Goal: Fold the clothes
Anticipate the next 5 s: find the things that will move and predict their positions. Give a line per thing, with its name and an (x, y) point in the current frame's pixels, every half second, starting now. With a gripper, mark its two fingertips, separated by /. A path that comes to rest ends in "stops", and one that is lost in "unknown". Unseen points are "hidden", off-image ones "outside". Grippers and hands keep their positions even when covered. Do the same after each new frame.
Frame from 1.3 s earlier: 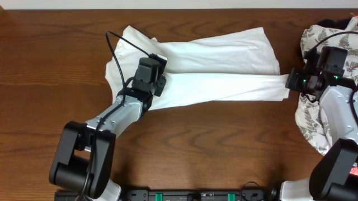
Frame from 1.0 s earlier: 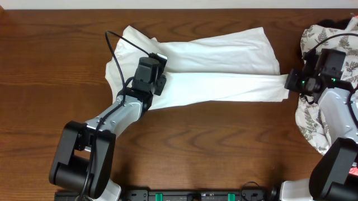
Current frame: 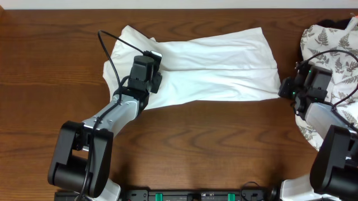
robot's left gripper: (149, 69)/(151, 70) (143, 62)/(154, 64) (128, 84)/(141, 83) (130, 90)/(144, 87) (130, 91)/(144, 88) (134, 91)/(143, 89) (133, 90)/(140, 88) (132, 84)/(136, 83) (130, 73)/(135, 72) (124, 75)/(129, 74) (114, 63)/(121, 63)
robot's right gripper: (284, 81)/(288, 82) (274, 77)/(279, 78) (268, 84)/(272, 84) (262, 87)/(265, 87) stops

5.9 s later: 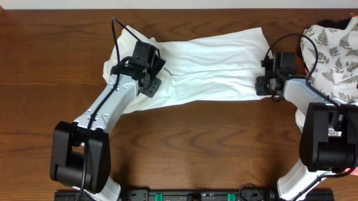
robot's left gripper: (143, 79)/(153, 85) (145, 81)/(155, 88) (148, 81)/(152, 83) (146, 64)/(146, 64) (133, 62)/(135, 62) (116, 80)/(122, 79) (113, 86)/(125, 81) (120, 90)/(130, 86) (119, 92)/(129, 88) stops

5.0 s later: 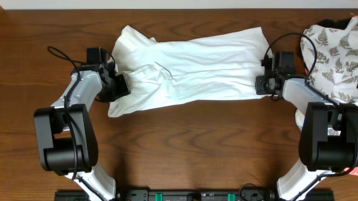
robot's left gripper: (120, 94)/(130, 90) (122, 92)/(123, 92) (110, 96)/(117, 93) (106, 77)/(108, 76) (128, 77)/(129, 77) (130, 82)/(131, 82) (131, 78)/(132, 78) (131, 67)/(132, 67) (133, 54)/(135, 54) (124, 50)/(124, 50) (138, 69)/(138, 69)

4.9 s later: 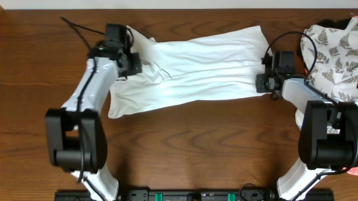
white t-shirt: (187, 70) (187, 70) (187, 70) (187, 70) (187, 70) (187, 70) (187, 71) (187, 72) (189, 74) (190, 76) (191, 78)
robot's left gripper: (133, 67)/(134, 67) (144, 64)/(144, 64) (145, 65)/(149, 64) (130, 50)/(137, 49) (127, 83)/(132, 81) (125, 92)/(131, 91) (126, 94)/(131, 92) (127, 101)/(133, 100) (124, 111)/(129, 109) (122, 122)/(127, 120) (121, 132)/(122, 132)
robot's right gripper: (264, 83)/(265, 83) (264, 83)/(265, 83) (264, 83)/(265, 83) (259, 81)/(270, 81) (253, 88)/(265, 87) (253, 79)/(262, 79) (252, 83)/(260, 82) (252, 83)/(260, 83) (253, 89)/(261, 88) (254, 97)/(263, 96) (254, 101)/(264, 101)

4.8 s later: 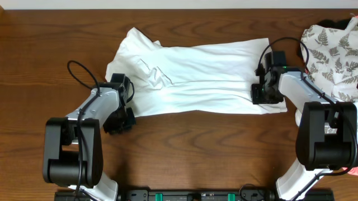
white t-shirt: (191, 78) (191, 78) (190, 81) (189, 84) stops
robot's left gripper: (120, 131)/(124, 130) (119, 107)/(119, 107) (125, 106)/(125, 106) (123, 118)/(124, 118) (122, 123)/(123, 123) (108, 68)/(121, 63) (107, 51)/(119, 47) (103, 30)/(115, 25) (111, 32)/(125, 27) (117, 32)/(132, 28) (118, 35)/(134, 31)
robot's right gripper: (254, 101)/(264, 101) (253, 101)/(264, 101) (253, 100)/(264, 100) (254, 100)/(264, 100) (254, 102)/(263, 102) (248, 64)/(262, 65) (255, 30)/(274, 31) (260, 30)/(279, 31) (257, 35)/(276, 36) (249, 42)/(267, 41) (249, 45)/(262, 44)

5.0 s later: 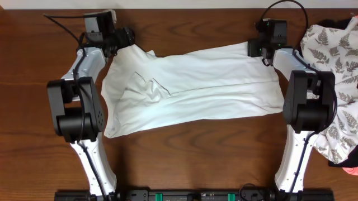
white t-shirt: (189, 86) (189, 86) (189, 86) (189, 86) (189, 85) (189, 85) (189, 86) (191, 89) (192, 92) (192, 94) (193, 97)
robot's left gripper: (118, 35)/(134, 31) (119, 39)/(135, 35) (124, 42)/(130, 41) (126, 42)/(126, 42) (122, 41)/(123, 40) (123, 47)/(124, 47) (119, 48)/(119, 48) (120, 62)/(121, 62) (115, 69)/(115, 69) (115, 74)/(115, 74) (119, 81)/(119, 81)
robot's right gripper: (249, 45)/(262, 44) (251, 45)/(258, 45) (251, 45)/(258, 45) (255, 44)/(255, 44) (252, 44)/(252, 44) (254, 40)/(254, 40) (254, 44)/(254, 44) (257, 47)/(257, 47) (265, 55)/(265, 55) (266, 60)/(266, 60) (261, 73)/(261, 73)

